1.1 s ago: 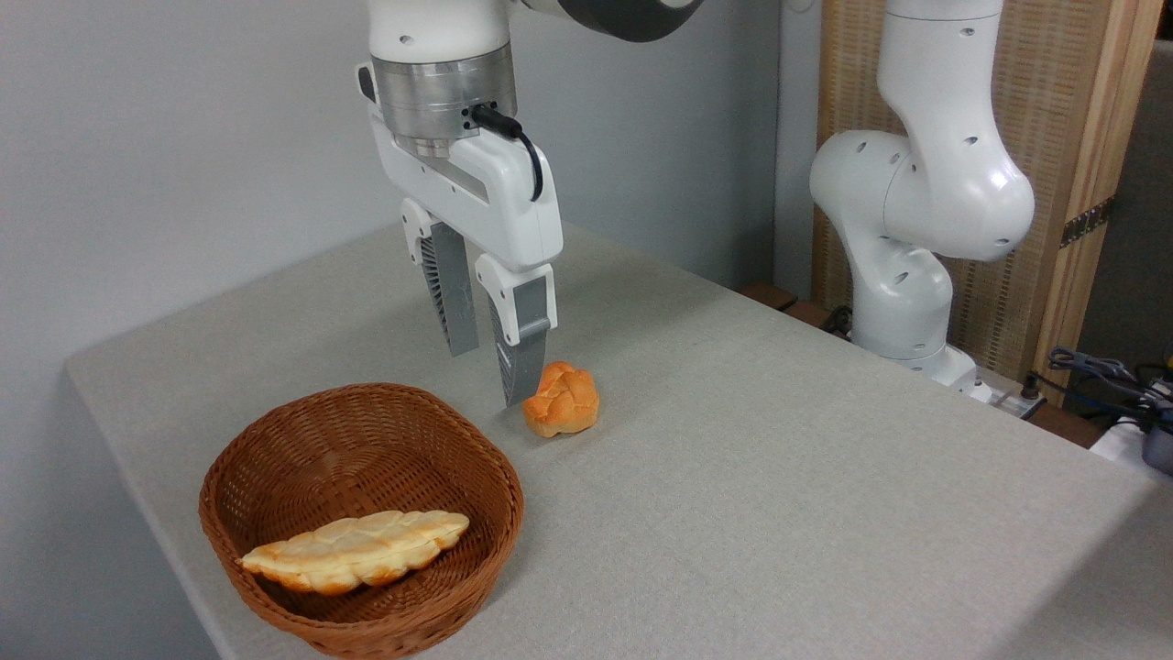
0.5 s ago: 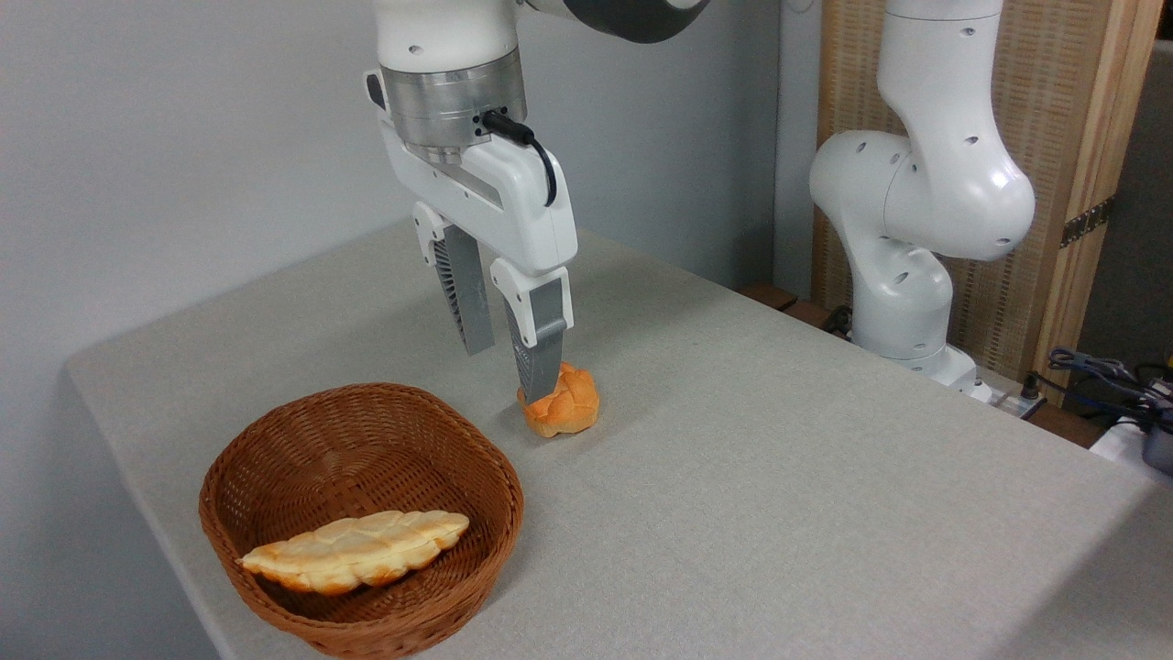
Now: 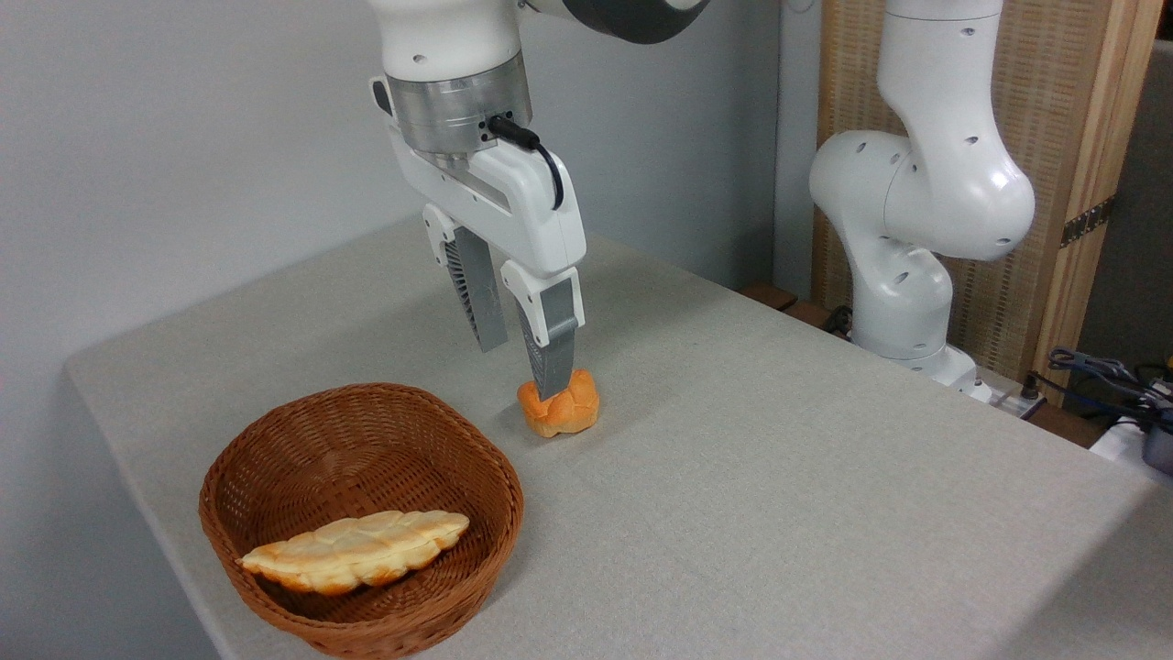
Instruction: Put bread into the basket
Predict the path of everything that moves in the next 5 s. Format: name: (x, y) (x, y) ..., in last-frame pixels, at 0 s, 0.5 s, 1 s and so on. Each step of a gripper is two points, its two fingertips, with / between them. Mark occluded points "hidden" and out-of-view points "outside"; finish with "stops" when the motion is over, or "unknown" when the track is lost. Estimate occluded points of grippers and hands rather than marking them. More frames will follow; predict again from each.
round orange bread roll: (559, 400) (559, 400) (559, 400) (560, 400) (560, 401) (560, 402) (559, 403) (507, 392) (457, 400) (418, 422) (407, 475)
robot gripper: (554, 394)/(493, 348) (555, 401)/(504, 355) (557, 407)/(515, 361) (566, 413)/(531, 369) (575, 420)/(546, 377) (579, 420)/(556, 384) (575, 412)/(557, 389) (525, 401)/(502, 376) (478, 413)/(453, 382) (442, 442)/(416, 403) (449, 449)/(412, 398)

